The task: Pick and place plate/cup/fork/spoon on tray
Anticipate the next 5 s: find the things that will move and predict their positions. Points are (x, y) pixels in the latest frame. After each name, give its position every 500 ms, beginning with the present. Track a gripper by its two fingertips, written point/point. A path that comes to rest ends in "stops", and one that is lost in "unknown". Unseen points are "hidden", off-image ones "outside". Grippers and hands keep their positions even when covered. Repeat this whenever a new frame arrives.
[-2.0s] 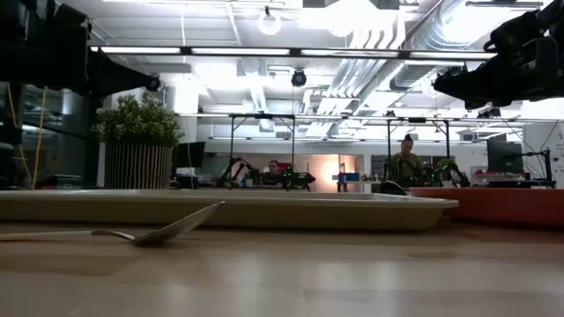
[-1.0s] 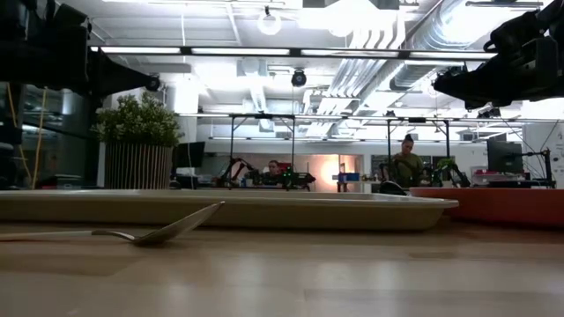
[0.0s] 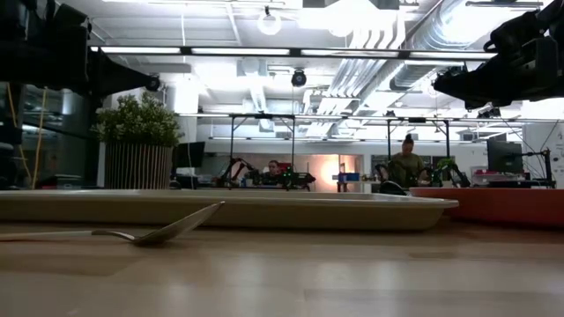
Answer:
pink plate: (515, 206) (515, 206) (515, 206) (515, 206) (515, 206) (515, 206) (515, 206) (513, 201) (495, 201) (454, 141) (382, 149)
beige tray: (224, 210) (224, 210) (224, 210) (224, 210) (224, 210) (224, 210) (224, 210) (223, 210) (203, 209) stops
robot's right gripper: (433, 88)/(433, 88) (433, 86)/(433, 86) (433, 80)/(433, 80) (422, 46)/(423, 56) (460, 160)/(470, 159) (488, 186)/(494, 183) (497, 202)/(501, 194) (504, 200)/(505, 199) (527, 184)/(527, 184) (475, 107)/(475, 107) (412, 90)/(412, 90)

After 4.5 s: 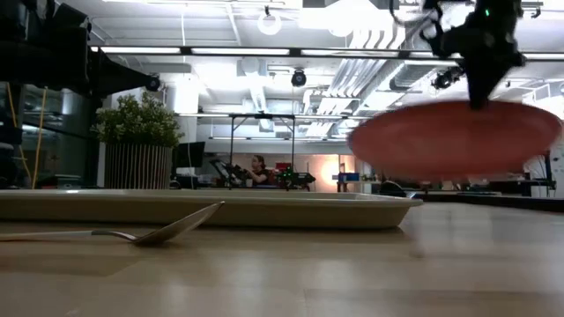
pink plate: (454, 141) (382, 149) (310, 157) (239, 165) (237, 171) (235, 177) (231, 187) (234, 189) stops
robot's right gripper: (475, 107)/(475, 107) (412, 90)/(412, 90) (317, 132)/(317, 132) (301, 169)/(301, 169) (299, 184)/(299, 184) (297, 182)/(297, 182) (295, 180)/(296, 181) (293, 177)/(301, 180) (320, 160)/(326, 161) (347, 179)/(347, 180) (342, 175)/(342, 175)

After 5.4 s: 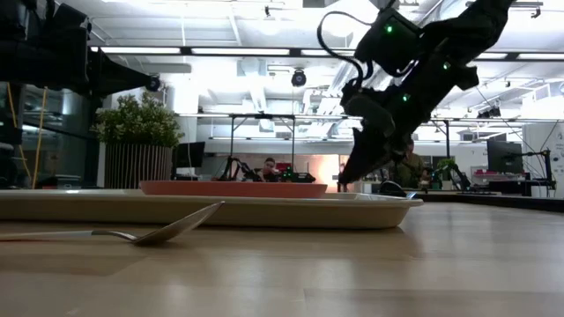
pink plate: (234, 194) (227, 194) (227, 194) (226, 194) (224, 194) (222, 194) stops
robot's right gripper: (342, 183)/(342, 183) (324, 184)/(324, 184) (307, 160)/(307, 160) (334, 188)/(334, 188) (317, 182)/(317, 182) (311, 149)/(311, 149) (343, 154)/(343, 154) (357, 176)/(371, 177) (359, 191)/(374, 192) (363, 199)/(374, 198) (367, 207)/(376, 203)

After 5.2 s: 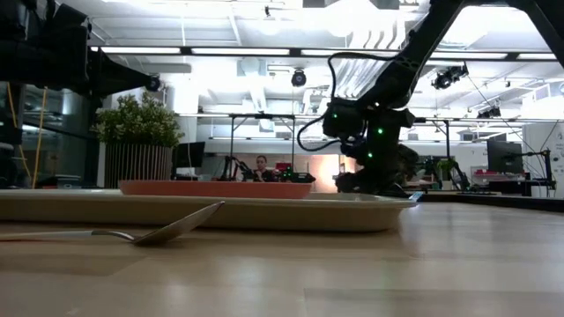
metal fork: (389, 200) (401, 202) (413, 205) (430, 207) (451, 209) (450, 209) (449, 209) (449, 209) (456, 209) (418, 170) (367, 122)
robot's left gripper: (150, 80)/(150, 80) (150, 80)/(150, 80) (150, 80)/(150, 80) (150, 80)/(150, 80) (150, 80)/(150, 80) (150, 79)/(150, 79) (150, 79)/(150, 79) (150, 79)/(150, 79) (150, 79)/(150, 79) (150, 67)/(150, 67) (156, 63)/(155, 55)
robot's right gripper: (376, 208)/(384, 202) (400, 209)/(404, 200) (399, 208)/(401, 200) (431, 208)/(429, 200) (423, 167)/(429, 162) (431, 198)/(444, 200) (429, 190)/(442, 190) (429, 206)/(443, 207) (431, 208)/(438, 208) (423, 182)/(423, 182) (346, 123)/(346, 123)

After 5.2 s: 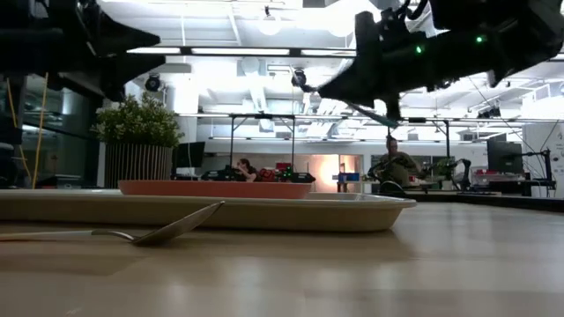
metal fork: (346, 102) (324, 83) (302, 63) (280, 44) (281, 44) (281, 44) (265, 52) (242, 57) (220, 56) (218, 39) (223, 19)
robot's left gripper: (165, 58)/(161, 42) (221, 61)/(221, 43) (231, 20)/outside (250, 22)/outside outside (247, 0)/outside (248, 18)/(248, 11) (228, 17)/(228, 10) (208, 9)/outside outside outside
robot's right gripper: (319, 93)/(319, 93) (261, 56)/(261, 56) (253, 41)/(253, 41) (250, 23)/(250, 23) (251, 22)/(251, 22) (251, 21)/(251, 23) (250, 34)/(256, 47) (271, 50)/(280, 63) (284, 76)/(290, 87) (289, 27)/(279, 54) (272, 21)/(262, 54)

